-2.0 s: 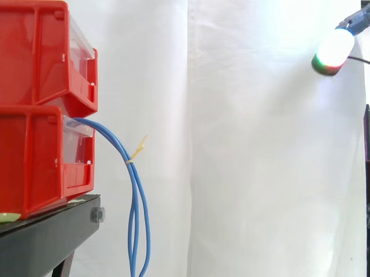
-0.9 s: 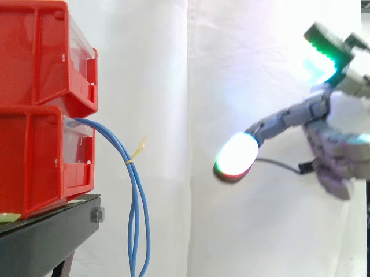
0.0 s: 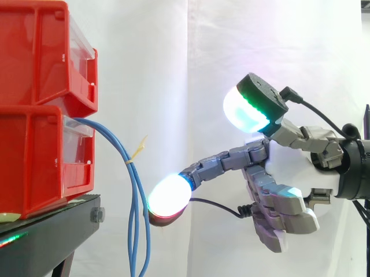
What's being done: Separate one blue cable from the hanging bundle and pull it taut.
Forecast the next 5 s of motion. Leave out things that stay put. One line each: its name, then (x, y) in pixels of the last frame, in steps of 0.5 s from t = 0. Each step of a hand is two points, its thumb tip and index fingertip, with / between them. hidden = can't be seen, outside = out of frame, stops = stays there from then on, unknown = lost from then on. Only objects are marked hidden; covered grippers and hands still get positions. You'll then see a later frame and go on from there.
blue cable: (132, 178) (132, 178) (132, 178) (136, 178) (146, 175) (153, 173) (171, 168) (175, 165) (179, 166) (183, 169) (185, 169)
blue cable: (134, 180) (134, 180) (134, 180) (137, 179) (149, 177) (156, 175) (173, 166) (177, 164) (180, 166) (185, 169) (187, 170)
blue cable: (138, 180) (138, 180) (138, 180) (142, 179) (156, 178) (162, 176) (179, 167) (182, 165) (184, 166) (188, 169) (189, 171)
robot hand: (231, 110)/(160, 203) (204, 122)/(133, 218) (193, 92)/(114, 197) (189, 78)/(106, 197) (189, 78)/(114, 199) (183, 82)/(120, 196) (172, 107)/(139, 174) (175, 124)/(147, 170) (175, 126)/(153, 172) (175, 145)/(159, 174) (182, 153)/(167, 180)

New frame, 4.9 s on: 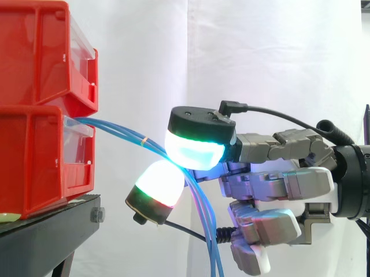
blue cable: (183, 170) (192, 166) (194, 158) (201, 152) (207, 148) (211, 143) stops
blue cable: (185, 170) (194, 167) (196, 160) (204, 154) (210, 150) (215, 145) (215, 149) stops
blue cable: (188, 171) (195, 170) (197, 163) (206, 156) (212, 152) (216, 146) (215, 150) (215, 148) (215, 149) stops
robot hand: (176, 150)/(161, 178) (205, 165)/(190, 188) (216, 166)/(201, 187) (223, 157)/(208, 179) (240, 169)/(214, 176) (225, 126)/(221, 175) (224, 140)/(222, 175) (218, 126)/(222, 175) (217, 126)/(222, 177) (224, 148)/(222, 178) (223, 146)/(221, 176)

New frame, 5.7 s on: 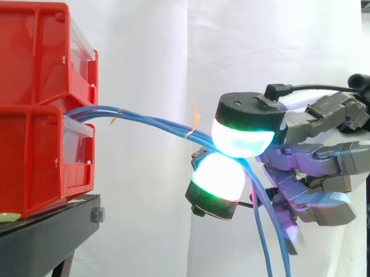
blue cable: (209, 143) (208, 143) (207, 131) (206, 121) (206, 122) (206, 124) (206, 124) (206, 126) (206, 128) stops
blue cable: (213, 146) (211, 145) (209, 131) (206, 118) (206, 120) (206, 122) (208, 124) (208, 127) stops
blue cable: (213, 148) (211, 149) (210, 134) (210, 120) (210, 122) (209, 124) (211, 126) (212, 133) (210, 134) (208, 133) (206, 133)
robot hand: (223, 143)/(220, 173) (228, 151)/(219, 174) (213, 122)/(213, 159) (201, 96)/(207, 145) (216, 116)/(208, 146) (231, 136)/(209, 147) (205, 102)/(210, 150) (210, 119)/(209, 152) (212, 121)/(210, 154) (211, 118)/(211, 155) (214, 117)/(212, 156)

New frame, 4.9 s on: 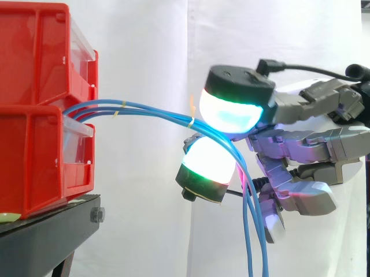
blue cable: (206, 130) (210, 133) (213, 135) (212, 138) (212, 139) (214, 138) (214, 138) (214, 141) (214, 135) (211, 140) (211, 144)
blue cable: (207, 129) (206, 128) (206, 128) (207, 135) (208, 137) (206, 128) (205, 127) (202, 147) (134, 175) stops
blue cable: (207, 133) (201, 135) (194, 138) (184, 142) (176, 142) (174, 141) (173, 140) (171, 141) (135, 175) stops
robot hand: (210, 115)/(212, 156) (227, 122)/(213, 158) (238, 127)/(214, 160) (220, 127)/(214, 160) (213, 125)/(215, 161) (211, 109)/(215, 161) (205, 114)/(216, 162) (223, 143)/(215, 162) (209, 76)/(216, 160) (212, 116)/(216, 162) (214, 134)/(216, 164)

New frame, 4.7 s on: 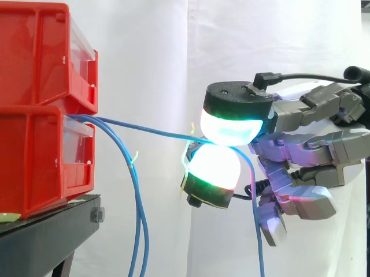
blue cable: (210, 143) (212, 145) (213, 152) (214, 146) (218, 147) (226, 155) (229, 149) (235, 150) (249, 144) (259, 143) (261, 146)
robot hand: (214, 132)/(216, 163) (214, 135)/(216, 165) (219, 142)/(220, 172) (216, 136)/(218, 165) (223, 138)/(226, 168) (238, 147)/(241, 178) (243, 140)/(245, 169) (252, 142)/(254, 169) (270, 136)/(272, 163) (286, 134)/(288, 163) (292, 138)/(294, 166)

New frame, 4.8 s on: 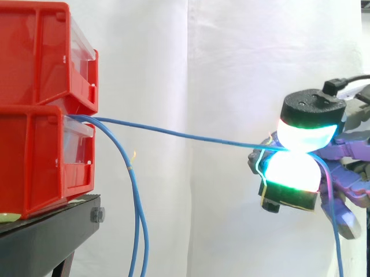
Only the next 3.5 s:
blue cable: (260, 147) (262, 143) (264, 144) (258, 158) (257, 161) (256, 158) (255, 156) (254, 155)
robot hand: (290, 139)/(293, 167) (294, 136)/(295, 164) (300, 137)/(301, 165) (309, 158)/(308, 185) (310, 161)/(309, 188) (308, 157)/(306, 185) (306, 156)/(305, 184) (305, 155)/(304, 183)

